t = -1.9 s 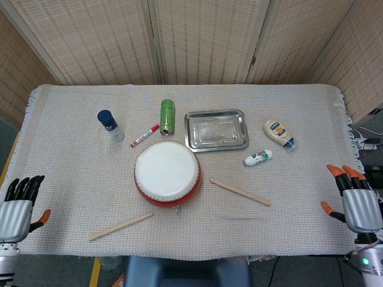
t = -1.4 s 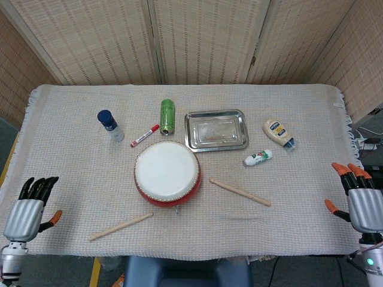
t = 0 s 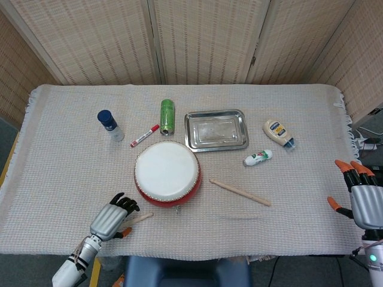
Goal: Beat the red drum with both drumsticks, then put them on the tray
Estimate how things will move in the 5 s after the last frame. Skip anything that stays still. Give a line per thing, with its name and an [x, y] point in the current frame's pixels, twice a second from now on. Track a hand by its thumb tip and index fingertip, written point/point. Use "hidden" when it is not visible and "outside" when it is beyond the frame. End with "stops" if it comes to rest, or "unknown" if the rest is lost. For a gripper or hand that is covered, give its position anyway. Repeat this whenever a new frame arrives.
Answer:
wooden drumstick: [121, 227] [121, 227] [121, 226] [119, 223] [114, 213] [101, 195] [89, 184] [83, 182] [81, 185] [78, 190] [80, 192]
left robot hand: [130, 228]/[139, 210] [133, 228]/[138, 212] [133, 225]/[136, 215] [132, 223]/[135, 216] [123, 213]/[125, 207] [101, 193]/[105, 188] [83, 179]/[96, 179] [79, 177]/[93, 180] [81, 178]/[91, 188] [87, 180]/[91, 196] [99, 189]/[94, 202]
right robot hand: [329, 198]/[336, 161] [326, 198]/[333, 161] [325, 199]/[332, 161] [325, 199]/[332, 161] [324, 199]/[331, 161] [322, 197]/[329, 159] [321, 196]/[328, 157] [320, 195]/[326, 157] [321, 193]/[327, 155] [319, 194]/[325, 156] [319, 195]/[325, 157]

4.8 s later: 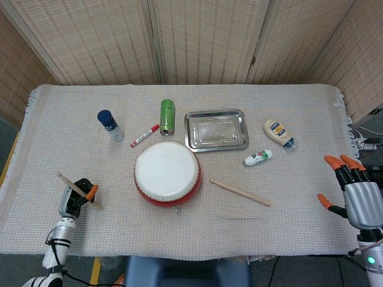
wooden drumstick: [80, 191] [80, 194] [80, 197] [80, 195] [80, 194] [67, 189] [73, 193] stops
wooden drumstick: [240, 193] [240, 193] [240, 193] [240, 193] [240, 193] [240, 193] [240, 193] [240, 193] [240, 193] [239, 181] [249, 176]
left robot hand: [96, 186]/[93, 200] [103, 194]/[98, 207] [105, 198]/[99, 206] [106, 199]/[99, 206] [98, 194]/[95, 203] [80, 187]/[78, 188] [83, 188]/[80, 193] stops
right robot hand: [319, 195]/[325, 157] [318, 196]/[325, 157] [318, 196]/[325, 157] [318, 196]/[325, 158] [315, 197]/[321, 160] [282, 202]/[281, 180] [249, 197]/[246, 179] [232, 193]/[229, 182] [227, 191]/[224, 184] [229, 186]/[226, 181] [242, 170]/[240, 173]

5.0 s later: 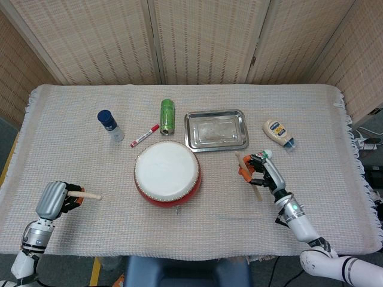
wooden drumstick: [74, 194] [75, 195] [75, 196] [75, 197] [75, 198] [75, 198] [74, 199] [74, 199] [87, 191] [101, 166] [115, 164]
wooden drumstick: [249, 176] [261, 173] [261, 175] [271, 177] [274, 178] [271, 178] [260, 177] [249, 179] [243, 179] [216, 160] [202, 163]
left robot hand: [83, 189]/[80, 194] [84, 190]/[81, 195] [84, 191]/[81, 196] [84, 191]/[81, 197] [84, 192]/[81, 198] [84, 193]/[81, 198] [83, 194]/[80, 199] [82, 194]/[80, 199] [90, 185]/[87, 190] [96, 163]/[95, 163] [108, 160]/[107, 160]
right robot hand: [242, 170]/[240, 173] [259, 165]/[256, 175] [259, 167]/[253, 177] [267, 176]/[260, 184] [265, 180]/[258, 190] [255, 188]/[252, 196] [248, 188]/[246, 198] [245, 188]/[245, 198] [242, 184]/[247, 194] [223, 160]/[228, 170] [211, 160]/[216, 169]

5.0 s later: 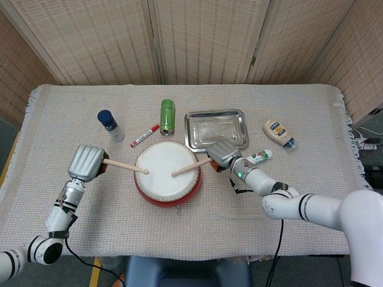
wooden drumstick: [115, 164] [127, 167] [116, 161] [123, 168] [126, 169] [119, 161] [121, 163] [120, 164] [115, 160] [105, 161] [98, 163]
wooden drumstick: [202, 163] [205, 160] [211, 161] [207, 152] [207, 147] [209, 153] [209, 150] [206, 152] [209, 152] [214, 143] [222, 135]
left robot hand: [108, 160]/[107, 160] [117, 163]/[115, 164] [107, 156]/[105, 157] [114, 163]/[112, 164] [116, 164]/[114, 165] [109, 156]/[107, 157] [112, 159]/[110, 160] [111, 160]/[109, 160] [105, 156]/[104, 156] [96, 156]/[94, 156] [89, 159]/[87, 158]
right robot hand: [211, 160]/[216, 169] [212, 156]/[217, 165] [217, 157]/[222, 166] [214, 149]/[219, 158] [214, 145]/[219, 153] [215, 151]/[220, 159] [215, 147]/[220, 156] [213, 149]/[217, 157] [215, 149]/[220, 158] [219, 142]/[224, 150] [226, 134]/[230, 143]

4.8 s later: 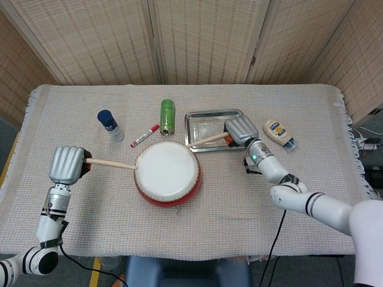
wooden drumstick: [99, 162] [95, 164] [93, 164] [103, 165] [116, 164] [133, 160] [145, 160] [153, 162] [158, 163] [159, 162] [160, 159]
left robot hand: [91, 158]/[89, 157] [86, 160]/[84, 160] [84, 161]/[83, 160] [94, 160]/[93, 159] [107, 158]/[105, 157] [122, 155]/[121, 154] [133, 156]/[132, 155] [141, 158]/[140, 156] [145, 160]/[144, 157] [146, 161]/[145, 155] [143, 163]/[147, 140]
right robot hand: [224, 135]/[229, 143] [229, 133]/[232, 141] [219, 142]/[223, 127] [222, 139]/[220, 117] [222, 143]/[213, 115] [206, 166]/[195, 136] [184, 177]/[175, 150] [169, 178]/[162, 157] [162, 172]/[158, 159] [160, 166]/[157, 159] [164, 162]/[162, 155]

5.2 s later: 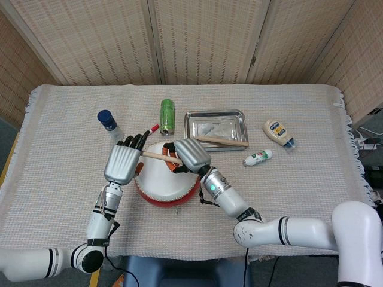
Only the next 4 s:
wooden drumstick: [162, 157] [175, 145] [197, 138] [224, 136] [220, 143] stops
wooden drumstick: [219, 141] [219, 140] [219, 141] [219, 139] [219, 139] [219, 137] [219, 130] [219, 131] [219, 138]
left robot hand: [142, 163]/[148, 132] [126, 160]/[130, 127] [111, 161]/[113, 127] [104, 161]/[105, 128] [101, 162]/[101, 129] [100, 163]/[100, 130] [93, 161]/[92, 127] [73, 167]/[65, 133] [62, 192]/[53, 158]
right robot hand: [167, 161]/[165, 154] [187, 152]/[184, 145] [210, 143]/[208, 137] [231, 139]/[229, 133] [228, 146]/[226, 141] [230, 147]/[226, 133] [236, 140]/[231, 124] [280, 154]/[277, 123] [311, 191]/[312, 156]

